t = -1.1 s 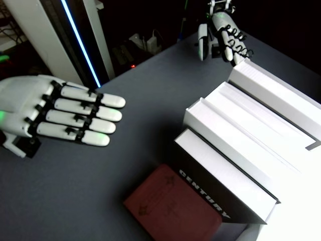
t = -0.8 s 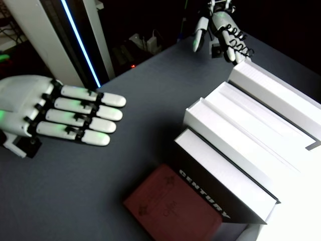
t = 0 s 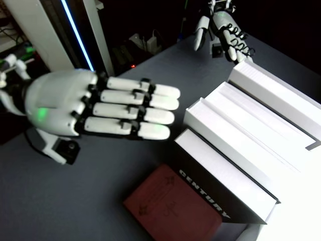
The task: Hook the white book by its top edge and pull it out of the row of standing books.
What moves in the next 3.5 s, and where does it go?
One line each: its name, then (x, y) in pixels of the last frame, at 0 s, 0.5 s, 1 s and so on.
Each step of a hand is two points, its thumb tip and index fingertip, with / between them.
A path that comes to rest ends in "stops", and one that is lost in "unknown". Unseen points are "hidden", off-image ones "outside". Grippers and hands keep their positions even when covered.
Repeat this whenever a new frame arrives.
white book: (227, 152) (227, 152) (227, 152) (227, 152) (225, 141) (205, 132) (185, 137) (180, 140)
left robot hand: (125, 98)/(179, 93) (143, 104)/(203, 102) (153, 108)/(209, 108) (152, 103)/(208, 102) (139, 90)/(184, 82) (111, 84)/(154, 87) (104, 86)/(135, 97) (103, 89)/(130, 103)
right robot hand: (196, 50)/(234, 60) (196, 50)/(235, 60) (196, 52)/(234, 61) (196, 54)/(234, 62) (198, 53)/(236, 60) (198, 49)/(238, 56) (199, 45)/(241, 54) (199, 43)/(241, 53)

